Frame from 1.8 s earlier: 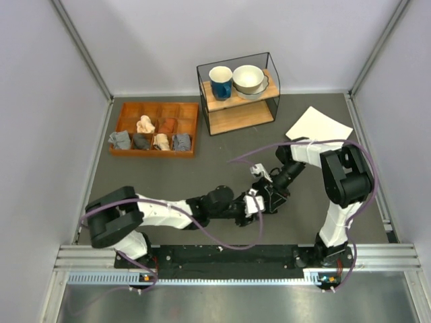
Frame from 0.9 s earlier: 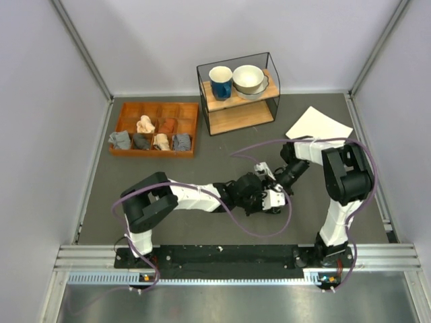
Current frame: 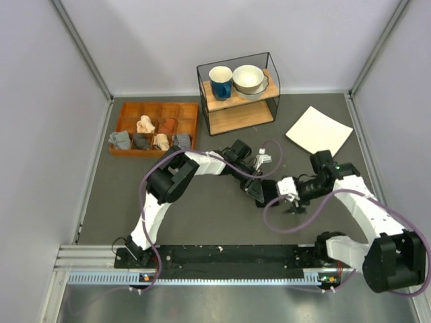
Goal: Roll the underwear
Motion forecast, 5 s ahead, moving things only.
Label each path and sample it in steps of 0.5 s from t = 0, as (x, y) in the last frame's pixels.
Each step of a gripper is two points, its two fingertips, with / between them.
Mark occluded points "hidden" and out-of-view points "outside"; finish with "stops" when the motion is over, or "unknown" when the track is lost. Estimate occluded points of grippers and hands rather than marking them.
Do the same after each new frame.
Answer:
black underwear: (268, 194) (268, 194) (268, 195) (270, 195) (271, 194) (273, 194) (273, 195) (273, 195) (274, 196) (275, 197) (276, 199)
robot's left gripper: (262, 200)/(263, 201) (262, 199)/(264, 200) (243, 181)/(247, 185) (239, 187)/(243, 194) (265, 182)/(267, 191) (271, 186)/(274, 197) (268, 184)/(273, 196) (254, 189)/(262, 201) (234, 175)/(246, 189) (245, 190)/(254, 202) (266, 187)/(273, 197)
robot's right gripper: (282, 212)/(277, 194) (273, 208)/(267, 193) (271, 199)/(268, 192) (275, 198)/(273, 194) (275, 195)/(275, 193) (276, 195)/(276, 193) (278, 195)/(278, 193) (278, 196)/(278, 193) (279, 197)/(278, 195) stops

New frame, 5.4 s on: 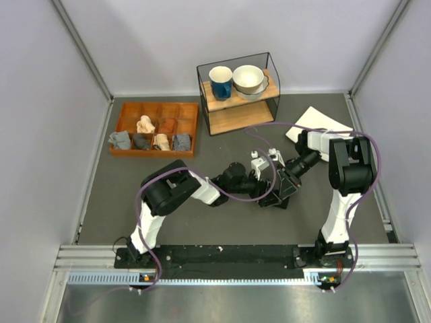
black underwear: (277, 199) (277, 199) (276, 200) (267, 199) (247, 182) (211, 149) (191, 130) (185, 122) (185, 119) (183, 125) (182, 125)
robot's left gripper: (272, 191)/(281, 201) (276, 198)/(277, 198) (275, 198)/(276, 198) (266, 200)/(267, 201) (246, 180)/(248, 181) (206, 147)/(208, 147) (184, 119)/(186, 119) (183, 121)/(185, 121) (181, 120)/(183, 119) (180, 127)/(182, 126) (175, 128)/(189, 123)
robot's right gripper: (280, 200)/(280, 197) (280, 200)/(280, 197) (281, 199)/(281, 193) (283, 191)/(285, 183) (280, 184)/(282, 176) stops

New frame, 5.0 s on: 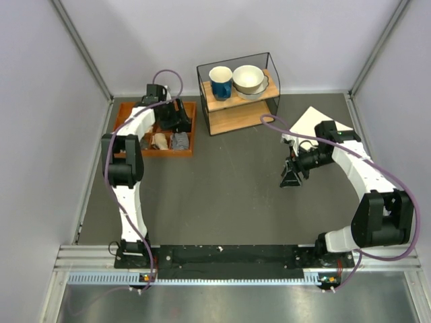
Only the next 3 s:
robot's left gripper: (174, 128)/(189, 122) (163, 119)/(180, 114) (157, 118)/(176, 115) (158, 128)/(177, 127) (163, 132)/(180, 133) (166, 138)/(182, 142) (164, 141)/(180, 147)
robot's right gripper: (279, 185)/(282, 176) (280, 186)/(283, 176) (288, 180)/(292, 169) (300, 164)/(310, 148) (300, 158)/(313, 142) (306, 138)/(327, 127) (314, 127)/(339, 120)

